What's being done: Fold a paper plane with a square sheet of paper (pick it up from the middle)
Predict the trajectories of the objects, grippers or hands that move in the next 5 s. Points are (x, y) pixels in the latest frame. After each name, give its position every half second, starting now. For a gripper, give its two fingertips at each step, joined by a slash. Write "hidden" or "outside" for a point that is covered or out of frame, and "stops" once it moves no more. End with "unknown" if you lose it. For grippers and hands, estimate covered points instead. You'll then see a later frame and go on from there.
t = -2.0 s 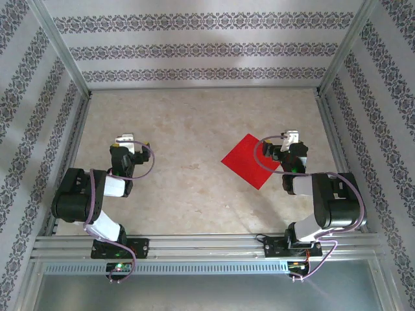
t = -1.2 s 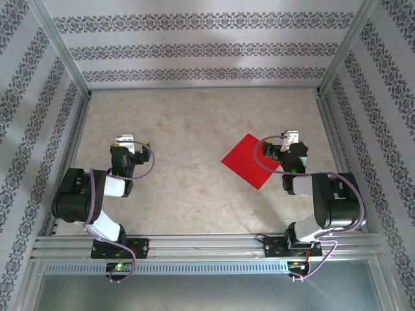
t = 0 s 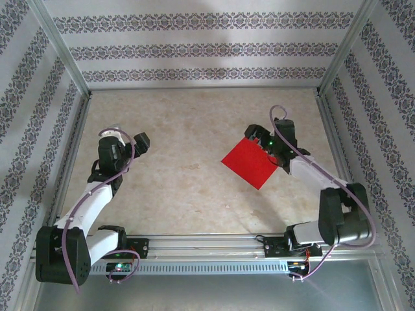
red paper sheet: (252, 161) (238, 162) (223, 163) (195, 178) (195, 178) (195, 178) (195, 178) (195, 178) (195, 178) (193, 178) (201, 166)
robot's left gripper: (124, 143)/(143, 135) (148, 147)/(164, 140) (152, 145)/(168, 138) (148, 145)/(165, 139) (172, 147)/(193, 145) (198, 158)/(218, 163) (187, 173)/(204, 176) (188, 175)/(206, 178) (189, 178)/(204, 180) (190, 178)/(201, 179) (197, 163)/(202, 161)
robot's right gripper: (249, 131)/(265, 142) (241, 137)/(256, 150) (213, 141)/(228, 150) (177, 157)/(191, 164) (227, 133)/(243, 144) (249, 140)/(267, 149) (250, 142)/(269, 151) (250, 144)/(268, 152) (249, 144)/(267, 153) (249, 144)/(267, 152) (242, 140)/(259, 149)

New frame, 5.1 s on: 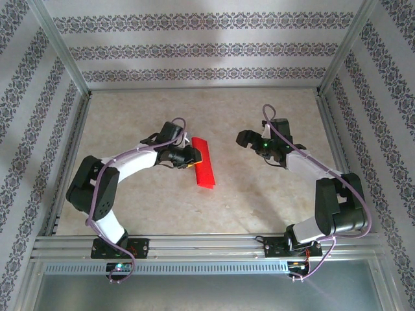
red paper sheet: (204, 163) (200, 170) (197, 171) stops
robot's left gripper: (198, 163)/(202, 161) (191, 171)/(196, 169) (187, 172)/(193, 170) stops
robot's right gripper: (238, 139)/(254, 148) (213, 158)/(226, 164) (222, 151)/(235, 157) (233, 148)/(246, 156) (233, 149)/(245, 157) (233, 151)/(245, 158) (231, 152)/(243, 159) (221, 158)/(233, 165) (206, 162)/(214, 166) (199, 169)/(201, 170) (201, 173)/(203, 174)

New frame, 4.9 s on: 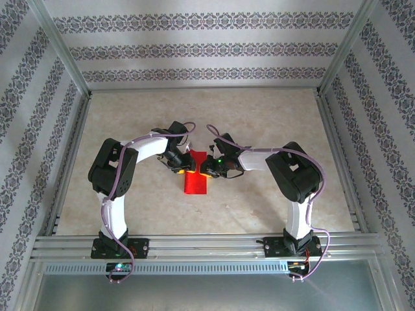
robot's left gripper: (186, 173)/(192, 173) (179, 168)/(188, 167) (193, 172)/(196, 172) (187, 178)/(189, 178) (178, 178)/(181, 178) (190, 184)/(192, 183) (179, 194)/(181, 193) (189, 190)/(191, 189) (179, 194)/(181, 193) (192, 169)/(194, 168) (183, 169)/(185, 168)

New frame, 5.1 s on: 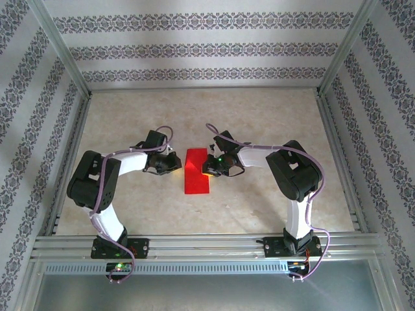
red paper sheet: (196, 171) (197, 171) (197, 171) (198, 171) (198, 172) (199, 172) (199, 172) (203, 171) (210, 171) stops
robot's left gripper: (180, 168)/(181, 167) (192, 164)/(194, 164) (187, 164)/(189, 163) (186, 155)/(188, 154) (194, 158)/(195, 158) (181, 151)/(182, 151) (190, 149)/(191, 149) (188, 151)/(188, 151) (188, 145)/(188, 145) (204, 169)/(204, 169) (206, 176)/(206, 176)
robot's right gripper: (205, 173)/(206, 174) (206, 174)/(207, 174) (206, 174)/(207, 174) (207, 174)/(208, 174) (207, 174)/(208, 174) (207, 173)/(209, 174) (207, 173)/(209, 174) (208, 173)/(210, 173) (218, 172)/(220, 173) (211, 165)/(212, 166) (211, 167)/(212, 168)

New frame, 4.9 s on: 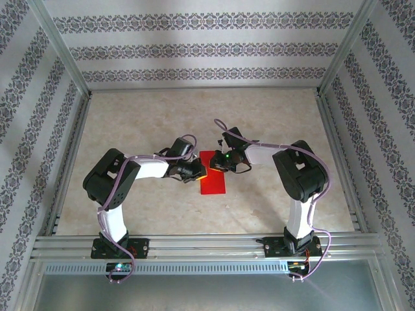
robot's left gripper: (206, 175)/(206, 175) (203, 183)/(204, 183) (200, 192)/(201, 192) (205, 188)/(206, 188) (199, 198)/(200, 198) (206, 169)/(207, 168) stops
robot's right gripper: (211, 167)/(212, 168) (212, 167)/(213, 168) (212, 166)/(213, 167) (212, 166)/(213, 167) (212, 166)/(213, 167) (220, 159)/(225, 162) (228, 172)/(234, 176) (223, 178)/(229, 182) (222, 185)/(229, 189) stops

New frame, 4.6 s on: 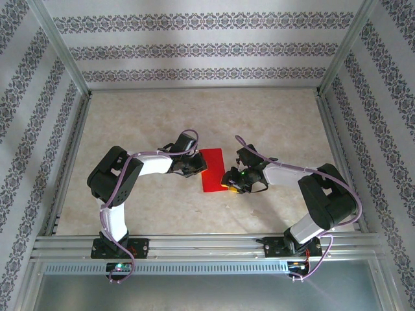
robot's right gripper: (222, 185)/(229, 189) (220, 187)/(227, 190) (221, 183)/(225, 185) (225, 183)/(227, 185) (224, 183)/(227, 185) (226, 186)/(226, 186) (228, 189)/(228, 189) (223, 181)/(223, 181) (213, 177)/(213, 177) stops

